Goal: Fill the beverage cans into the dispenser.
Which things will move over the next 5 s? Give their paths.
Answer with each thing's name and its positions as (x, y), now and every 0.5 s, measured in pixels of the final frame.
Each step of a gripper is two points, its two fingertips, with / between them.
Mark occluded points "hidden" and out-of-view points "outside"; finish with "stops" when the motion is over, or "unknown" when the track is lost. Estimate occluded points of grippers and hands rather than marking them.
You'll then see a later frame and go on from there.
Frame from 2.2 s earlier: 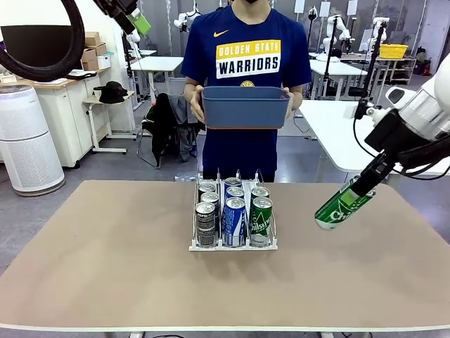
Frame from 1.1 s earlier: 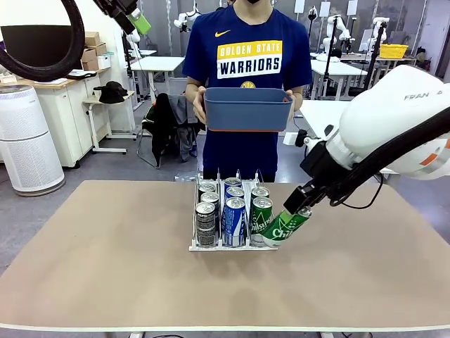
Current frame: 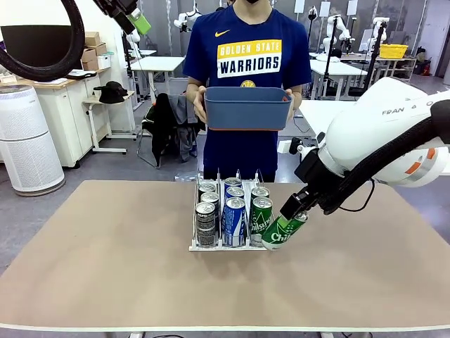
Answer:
green Chilsung can: (285, 228) (283, 225) (280, 222) (275, 221) (270, 222) (269, 223) (268, 220) (264, 214) (259, 217) (260, 222) (261, 223)
green Chilsung can: (261, 222) (261, 222) (259, 220) (257, 218) (258, 219) (258, 220) (257, 217) (256, 210) stops
green Chilsung can: (259, 210) (259, 210) (259, 208) (259, 207) (259, 208) (259, 208) (258, 206) (257, 200) stops
robot's right gripper: (293, 219)/(281, 225) (293, 215)/(280, 222) (289, 209)/(277, 217) (282, 208)/(270, 215) (276, 208)/(265, 216) (275, 210)/(265, 218) (276, 207)/(265, 215) (268, 199)/(256, 207) (264, 206)/(253, 213) (264, 208)/(252, 217) (269, 208)/(254, 220)

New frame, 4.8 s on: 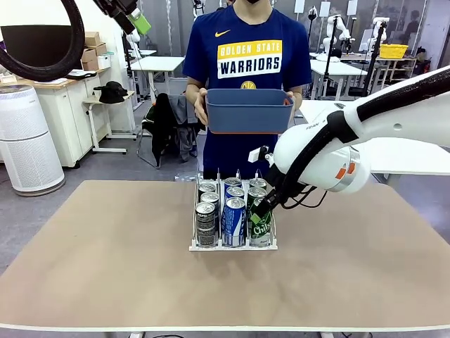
robot's right gripper: (268, 209)/(253, 221) (271, 196)/(255, 209) (277, 180)/(262, 192) (280, 178)/(265, 189) (280, 177)/(265, 188) (294, 131)/(283, 138) (316, 81)/(308, 82) (334, 51)/(324, 54) (333, 49)/(323, 51) stops

